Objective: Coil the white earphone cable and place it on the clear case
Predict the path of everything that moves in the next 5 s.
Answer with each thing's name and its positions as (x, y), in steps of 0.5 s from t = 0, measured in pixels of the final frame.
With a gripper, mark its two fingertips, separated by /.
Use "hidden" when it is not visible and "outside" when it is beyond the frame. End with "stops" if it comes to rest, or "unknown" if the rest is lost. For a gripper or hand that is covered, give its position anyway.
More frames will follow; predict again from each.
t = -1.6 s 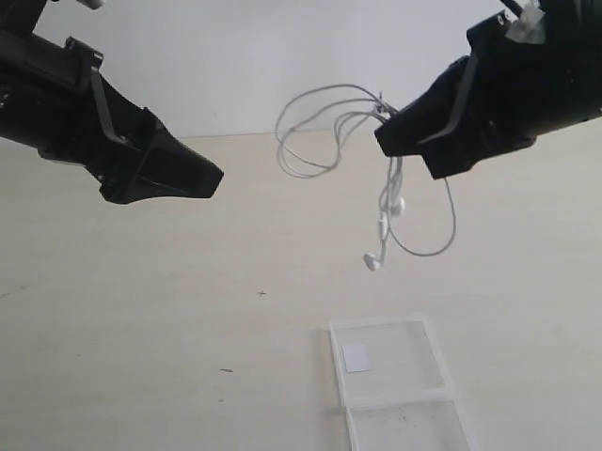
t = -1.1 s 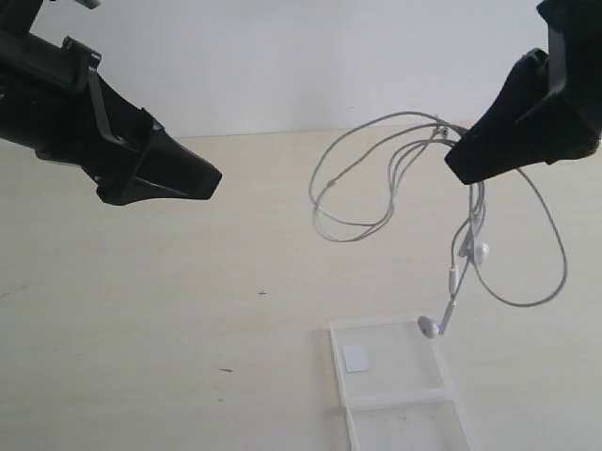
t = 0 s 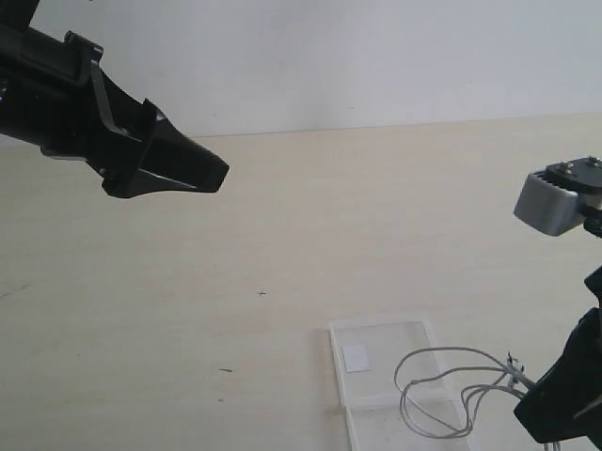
white earphone cable: (489, 418) (470, 429) (451, 440) (433, 424) (419, 396) (421, 382) (434, 379) (446, 377) (479, 380) (483, 411) (466, 423)
robot's right gripper: (526, 425)/(528, 423) outside outside (457, 437)/(458, 436) (428, 379)/(430, 378) (416, 374)/(417, 373) (408, 362)/(410, 361) (444, 363)/(445, 361) (499, 336)/(501, 335) (514, 409)/(516, 408) (499, 449)/(501, 448)

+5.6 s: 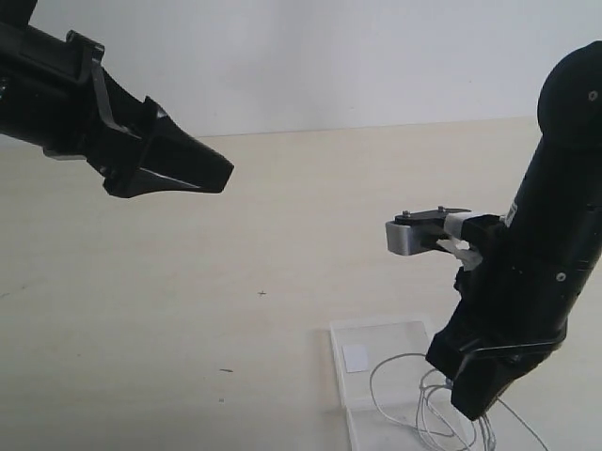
white earphone cable: (446, 418) (436, 398) (429, 403) (411, 376) (410, 387) (408, 397) (408, 405) (410, 402) (409, 401) (407, 399) (403, 397)
robot's right gripper: (465, 417)/(466, 416) (436, 372)/(438, 371) (430, 394)/(431, 393) (403, 346)/(405, 345) (411, 368)/(412, 367) (415, 413)/(416, 412) (393, 414)/(415, 404) (375, 386)/(404, 374) (397, 393)/(428, 381) (398, 378)/(428, 365) (389, 321)/(418, 308)

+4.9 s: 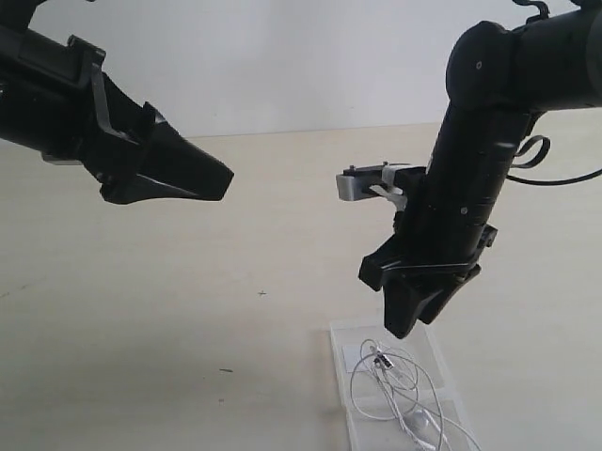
robot's left gripper: (180, 144)/(231, 185) (181, 148)/(231, 190) (193, 166)/(236, 205) (211, 196)/(249, 210) (255, 243)/(261, 242) (259, 281)/(259, 281) (131, 341)/(131, 342) outside outside outside outside
robot's right gripper: (389, 336)/(418, 322) (419, 252)/(426, 249) (486, 217)/(487, 217) (536, 282)/(537, 282) outside stops

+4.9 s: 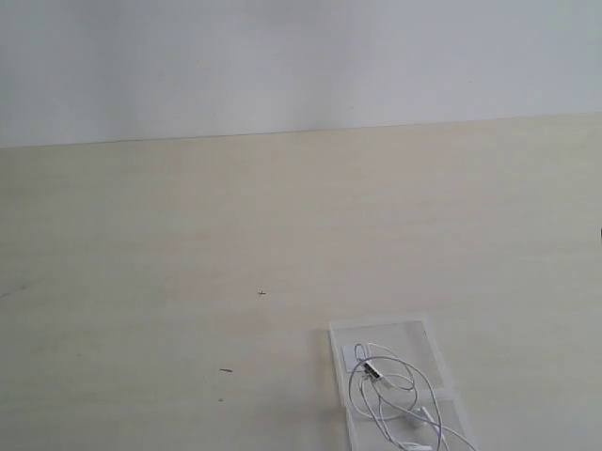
white earphone cable: (398, 400) (397, 401) (394, 404) (390, 407) stops

